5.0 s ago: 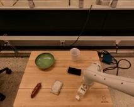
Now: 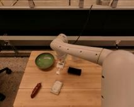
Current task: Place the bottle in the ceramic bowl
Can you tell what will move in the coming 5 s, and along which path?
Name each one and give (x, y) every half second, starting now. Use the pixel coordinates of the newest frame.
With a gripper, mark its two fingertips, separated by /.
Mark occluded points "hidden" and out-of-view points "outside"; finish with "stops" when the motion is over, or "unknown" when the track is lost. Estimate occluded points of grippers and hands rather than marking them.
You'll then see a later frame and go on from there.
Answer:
clear plastic bottle with white label: (61, 65) (59, 64) (58, 63) (57, 63) (55, 62) (54, 62) (53, 61) (52, 60) (50, 60) (49, 59) (48, 58)
robot's right gripper: (62, 62)/(61, 62) (58, 61)/(57, 61) (56, 60)/(55, 60) (54, 59)/(54, 59) (53, 58)/(53, 58) (53, 58)/(52, 57) (52, 57)/(52, 57) (52, 57)/(51, 57) (51, 57)/(50, 57) (50, 57)/(49, 57) (51, 57)/(47, 56)

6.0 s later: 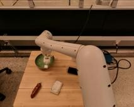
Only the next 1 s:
robot's right gripper: (50, 57)/(45, 57) (53, 57)/(41, 56) (54, 56)/(41, 55)

